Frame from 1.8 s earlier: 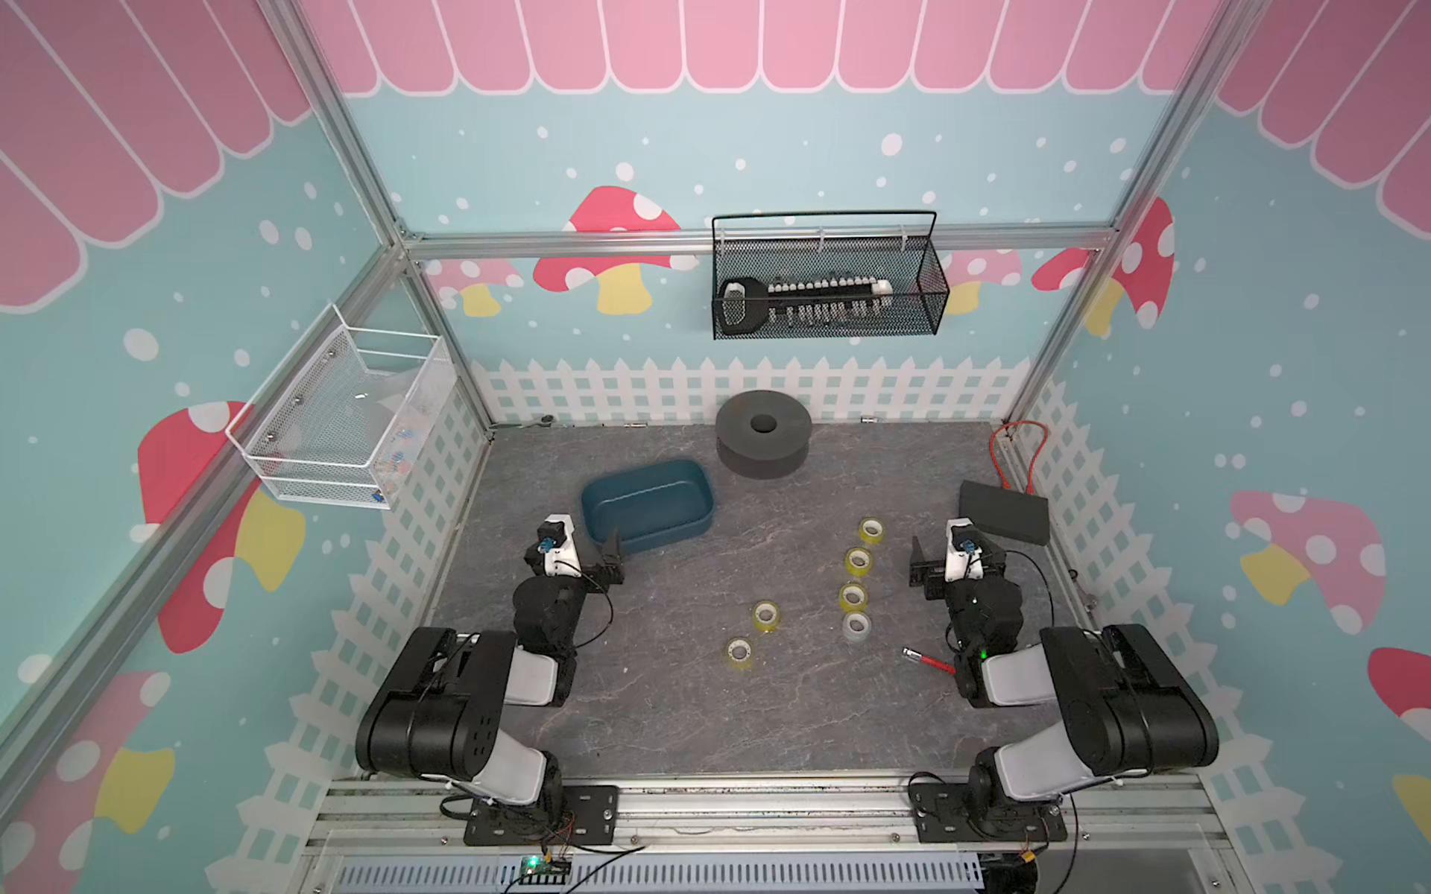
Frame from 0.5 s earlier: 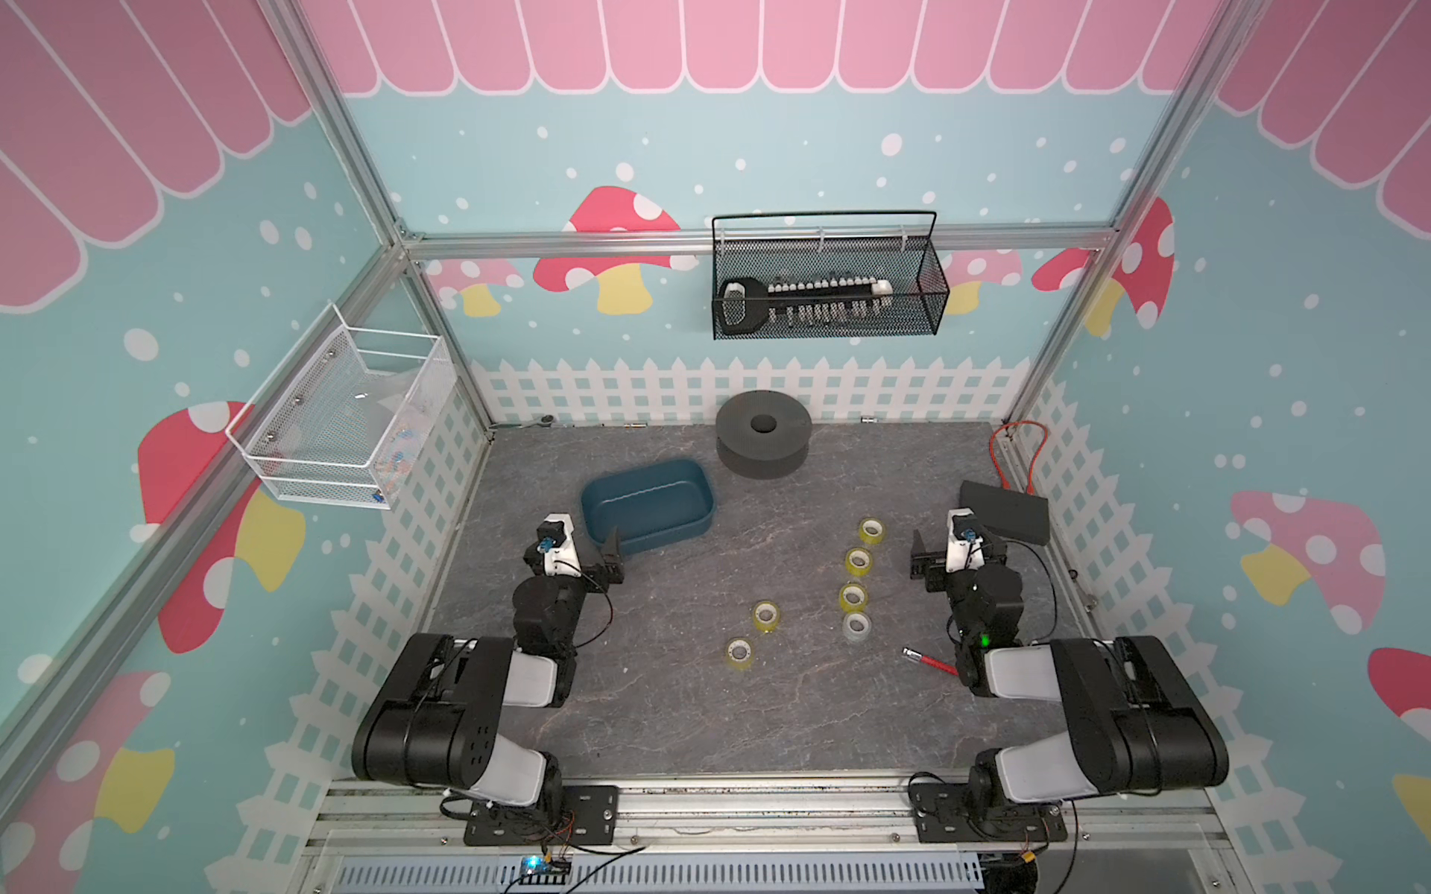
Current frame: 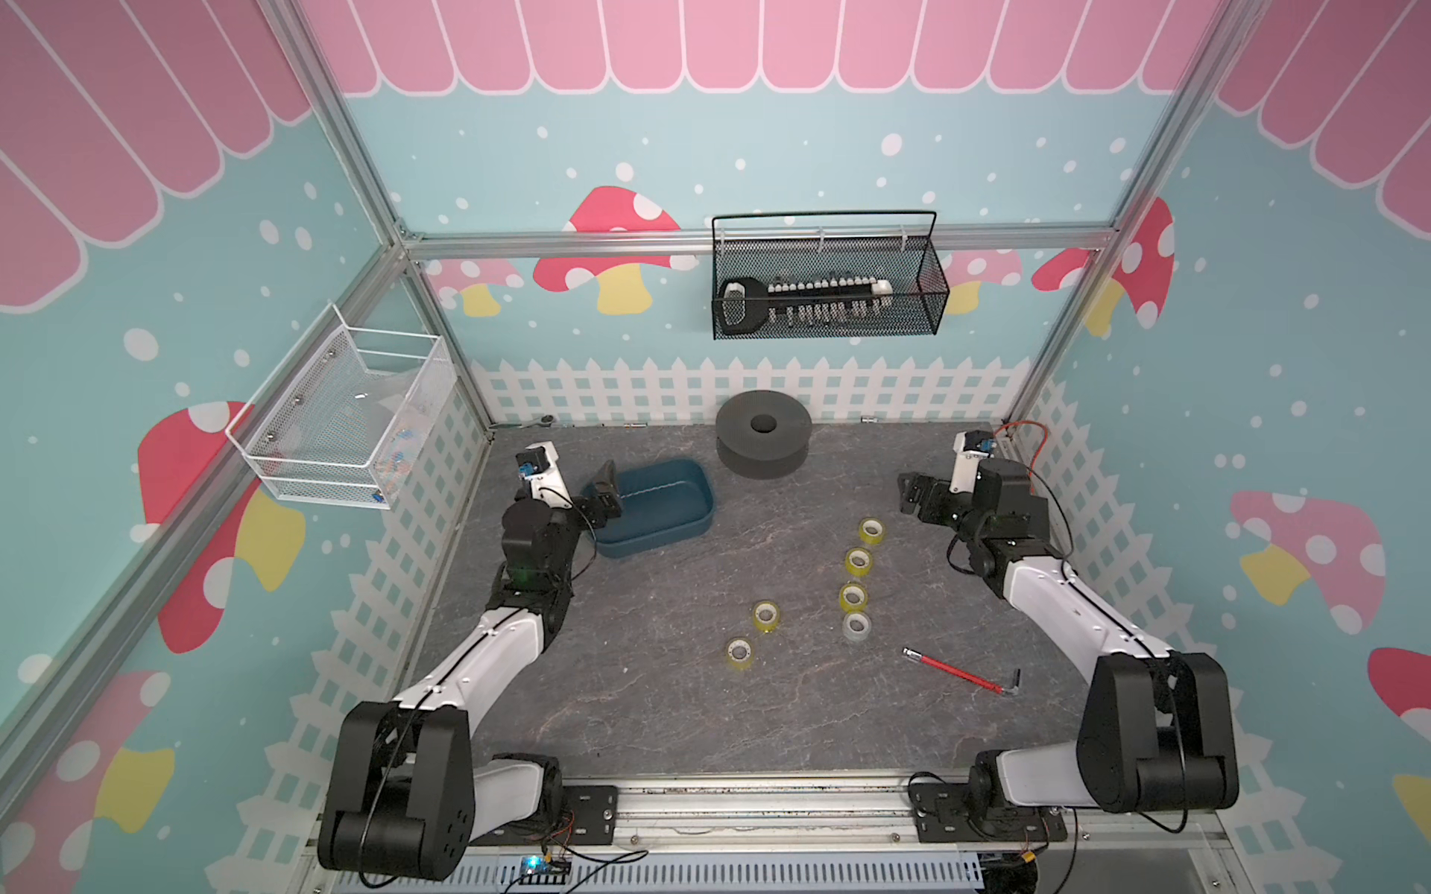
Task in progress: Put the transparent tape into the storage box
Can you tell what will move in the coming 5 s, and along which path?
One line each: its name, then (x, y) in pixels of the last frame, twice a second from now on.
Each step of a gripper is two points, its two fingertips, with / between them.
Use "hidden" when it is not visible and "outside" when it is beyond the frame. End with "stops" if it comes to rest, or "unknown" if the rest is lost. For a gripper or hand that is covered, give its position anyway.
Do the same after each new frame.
teal storage box: (648, 505) (648, 505) (651, 505) (660, 509) (699, 517) (755, 532) (764, 544) stops
robot's left gripper: (558, 472)/(611, 465) (557, 484)/(599, 458) (562, 524)/(595, 504) (580, 523)/(580, 523) (644, 518)/(645, 518) (699, 547)/(700, 546) (696, 548)/(697, 548) (696, 547)/(701, 546) (681, 545)/(714, 538) (657, 495)/(709, 483) (663, 498)/(715, 488)
robot's right gripper: (902, 477)/(951, 486) (851, 468)/(899, 466) (840, 483)/(887, 479) (839, 475)/(874, 472) (843, 472)/(878, 471) (852, 504)/(889, 504) (853, 511)/(890, 511) (845, 512)/(895, 513) (840, 498)/(886, 500) (863, 488)/(892, 490) (870, 512)/(892, 514)

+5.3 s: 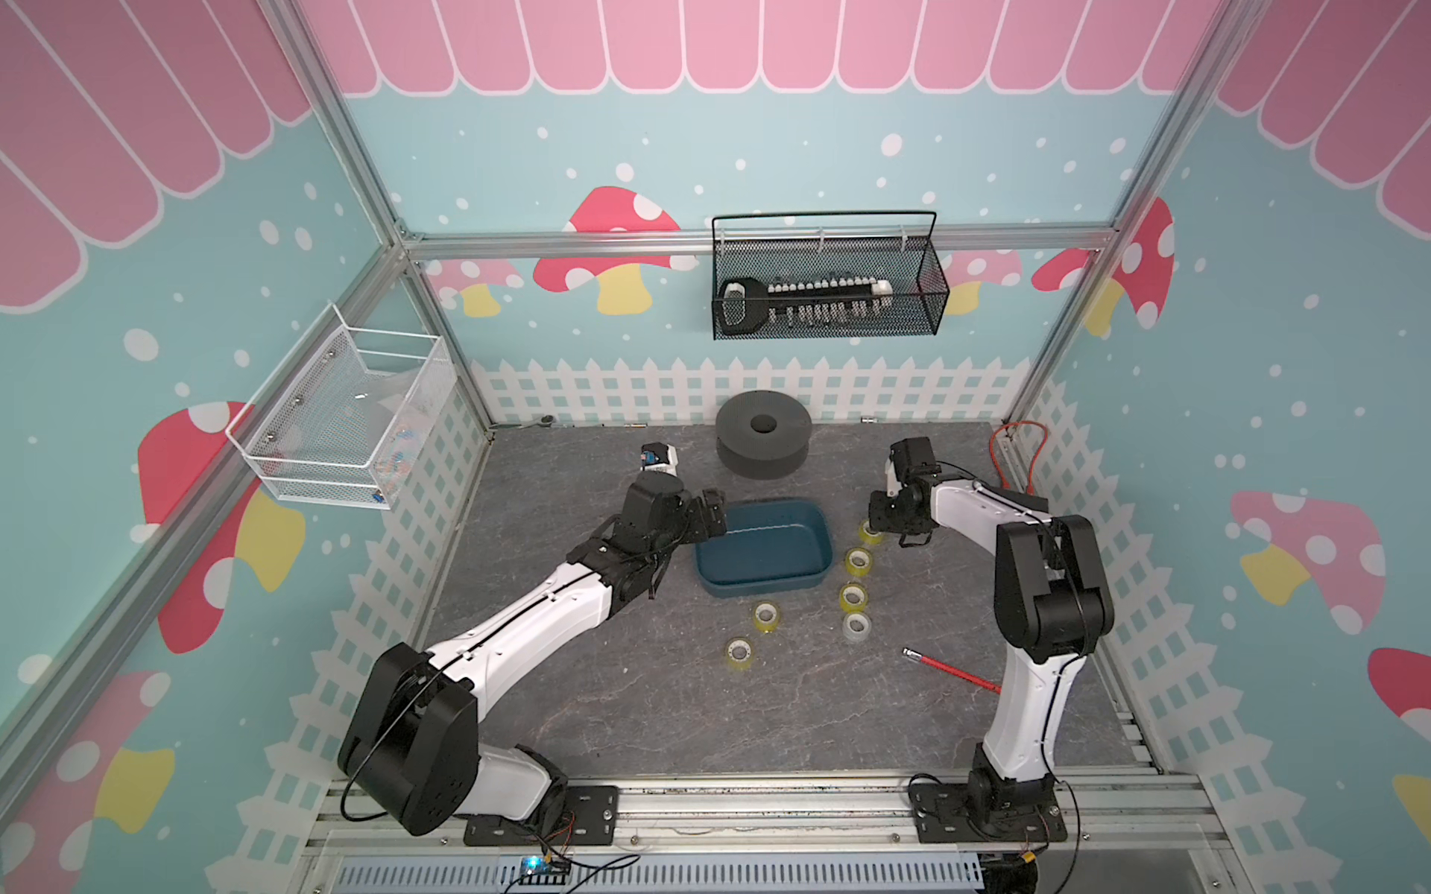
yellowish tape roll: (870, 532) (870, 535) (866, 520) (831, 499) (780, 523) (786, 535) stops
robot's left gripper: (671, 502)/(722, 496) (686, 516)/(737, 525) (695, 519)/(744, 538) (696, 528)/(744, 549) (693, 525)/(742, 545) (693, 531)/(742, 550) (694, 531)/(743, 551) (694, 532)/(743, 551) (690, 539)/(739, 555) (681, 563)/(730, 572) (677, 563)/(726, 572)
robot's right gripper: (872, 520)/(893, 522) (874, 532)/(885, 534) (877, 528)/(884, 529) (816, 461)/(823, 460) (788, 519)/(794, 517) (791, 538)/(796, 536) (790, 534)/(802, 529) (785, 526)/(804, 520) (828, 495)/(847, 492) (861, 536)/(878, 535) (860, 549)/(876, 549)

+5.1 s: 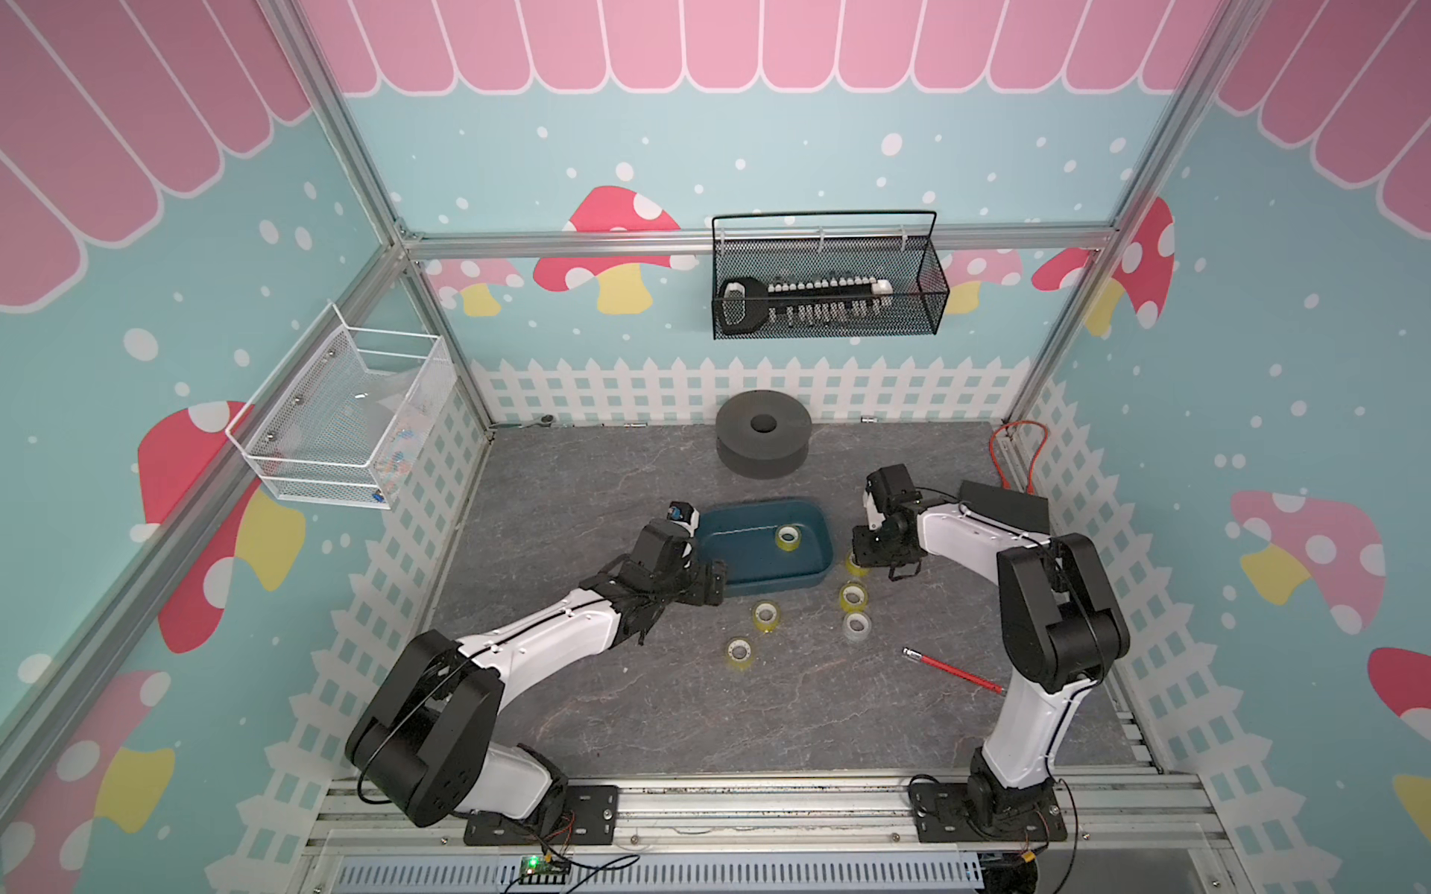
yellowish tape roll: (859, 563) (859, 552) (859, 512) (791, 508) (759, 533) stops
robot's left gripper: (676, 563)/(725, 572) (676, 562)/(725, 570) (677, 559)/(726, 568) (672, 545)/(722, 552) (672, 545)/(722, 552) (672, 544)/(722, 551) (672, 544)/(722, 551) (671, 544)/(721, 551) (669, 532)/(720, 539) (672, 544)/(723, 554) (677, 549)/(727, 559)
robot's right gripper: (860, 557)/(876, 556) (865, 563)/(870, 563) (866, 512)/(872, 512) (786, 492)/(791, 490) (766, 531)/(771, 529) (766, 537)/(771, 535) (763, 535)/(769, 532) (758, 535)/(771, 530) (779, 497)/(794, 491) (852, 581)/(869, 579) (853, 587)/(869, 586)

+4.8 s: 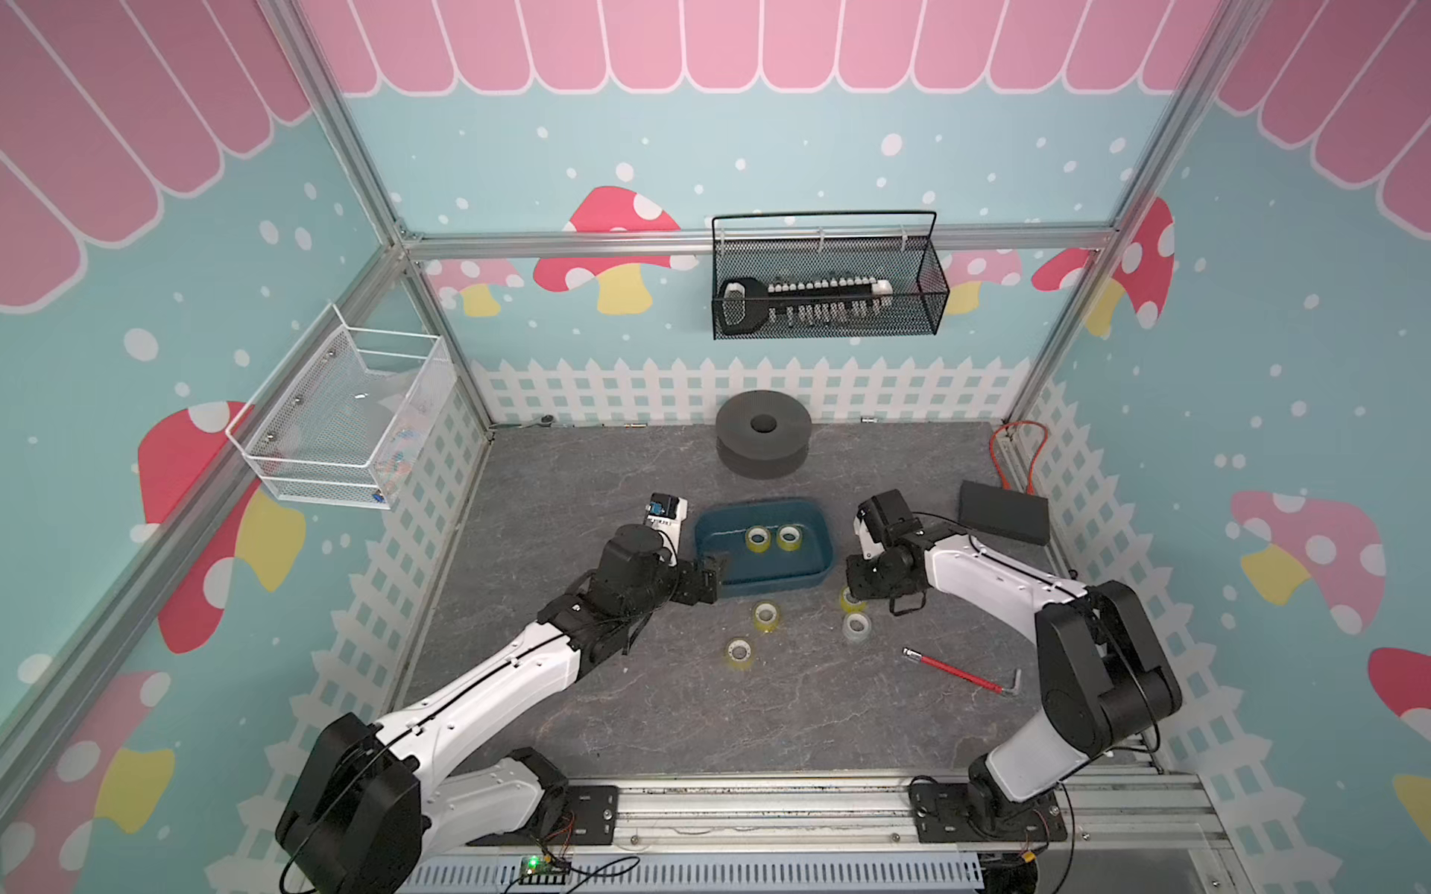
yellowish tape roll: (852, 599) (852, 599) (852, 599) (803, 514) (739, 520) (727, 543) stops
robot's left gripper: (677, 547)/(727, 558) (678, 550)/(727, 560) (677, 550)/(727, 560) (674, 552)/(724, 561) (659, 566)/(710, 568) (658, 565)/(709, 568) (658, 565)/(709, 568) (658, 565)/(709, 568) (663, 558)/(714, 564) (695, 626)/(745, 632) (694, 657)/(741, 661)
robot's right gripper: (852, 587)/(868, 586) (855, 599)/(871, 598) (860, 596)/(867, 596) (846, 480)/(852, 479) (747, 516)/(752, 514) (734, 539)/(738, 536) (733, 537)/(738, 534) (729, 538)/(741, 531) (731, 512)/(743, 505) (802, 492)/(817, 488) (818, 524)/(832, 520)

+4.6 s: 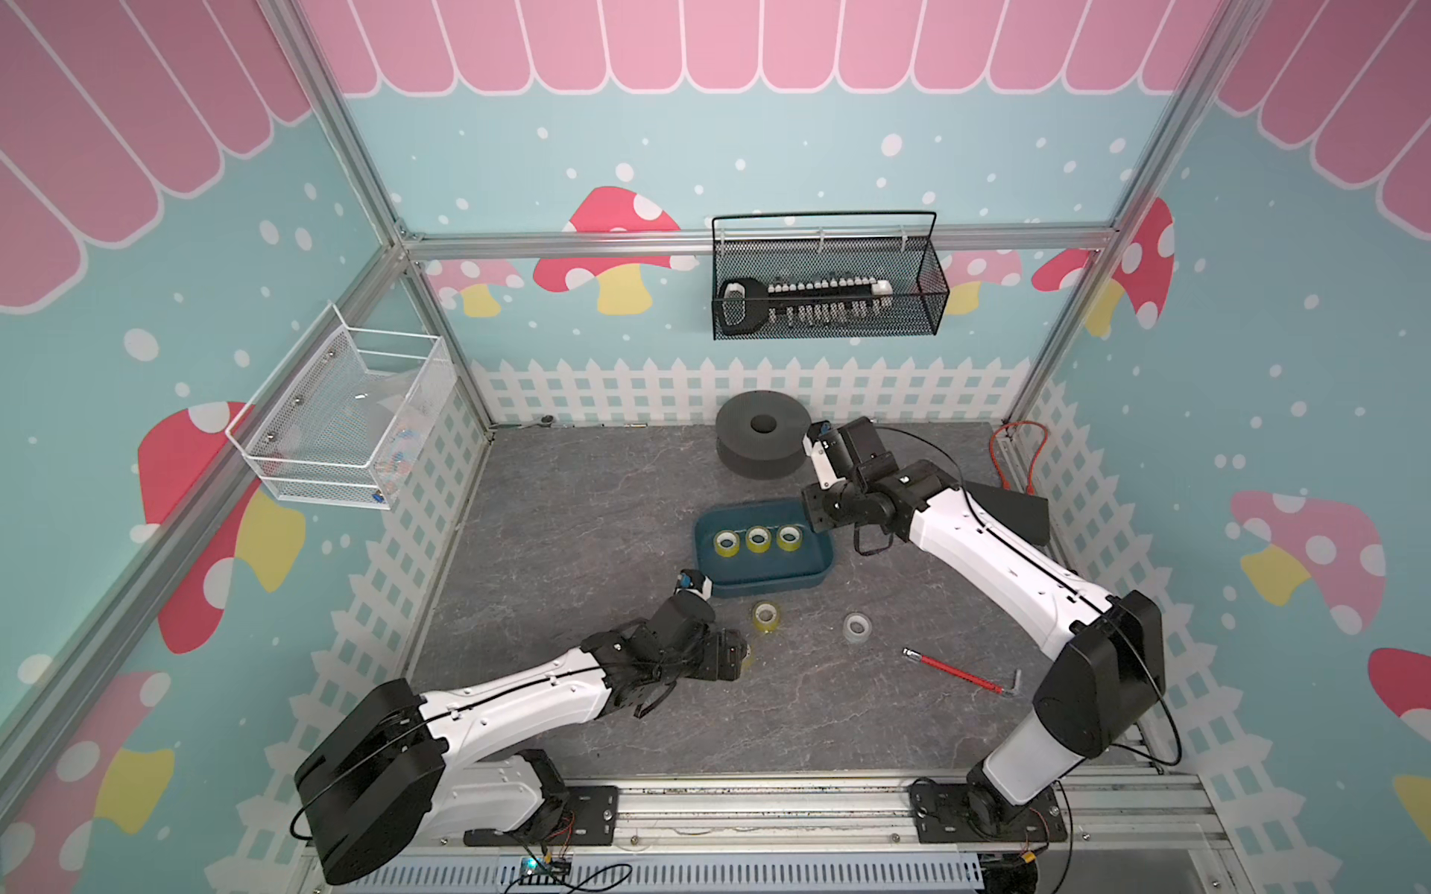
robot's left gripper: (693, 641)/(743, 646) (694, 656)/(739, 660) (710, 650)/(744, 654) (719, 654)/(742, 657) (733, 652)/(739, 653) (736, 652)/(737, 652) (785, 552)/(786, 552) (781, 548)/(782, 548) (795, 546)/(796, 547) (790, 558)/(791, 558) (786, 564)/(790, 565)
robot's right gripper: (808, 506)/(822, 502) (819, 522)/(832, 518) (822, 521)/(834, 518) (828, 524)/(841, 522) (835, 518)/(848, 516) (837, 516)/(850, 514) (851, 519)/(864, 517) (862, 545)/(875, 543) (861, 567)/(874, 566) (861, 588)/(876, 587) (861, 597)/(876, 596)

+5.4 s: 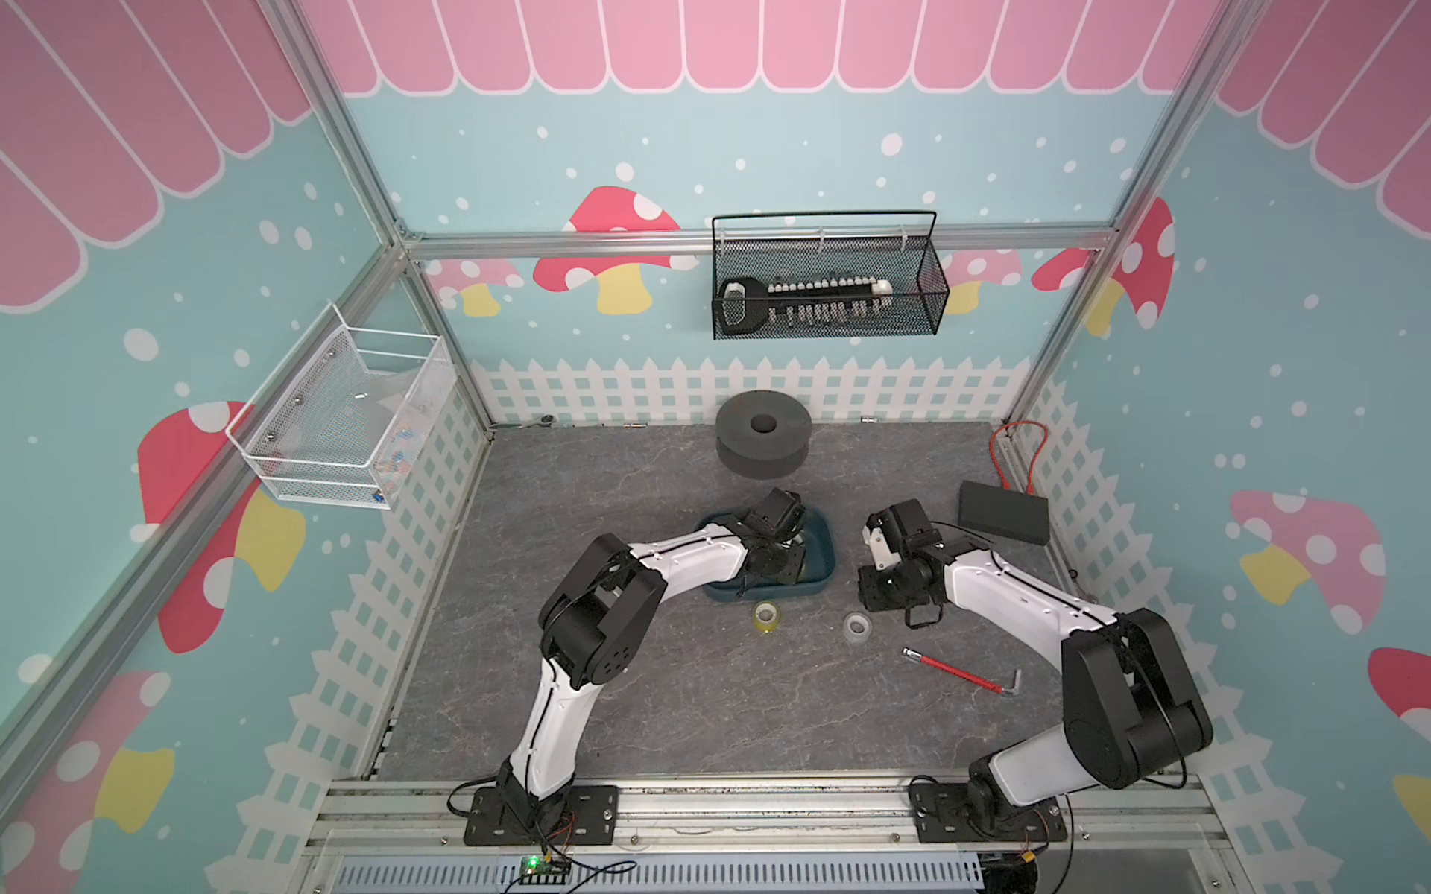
clear tape roll: (856, 628) (856, 628) (856, 628) (859, 624) (851, 592) (802, 528) (764, 567) stops
robot's left gripper: (781, 562)/(794, 566) (777, 545)/(802, 552) (767, 505)/(801, 512) (750, 511)/(785, 517) (721, 511)/(758, 515) (699, 529)/(740, 531) (692, 529)/(733, 530) (687, 527)/(727, 526) stops
robot's right gripper: (861, 597)/(876, 596) (860, 598)/(876, 597) (861, 622)/(880, 621) (862, 625)/(869, 625) (869, 580)/(876, 580) (806, 527)/(812, 525) (772, 564)/(777, 562) stops

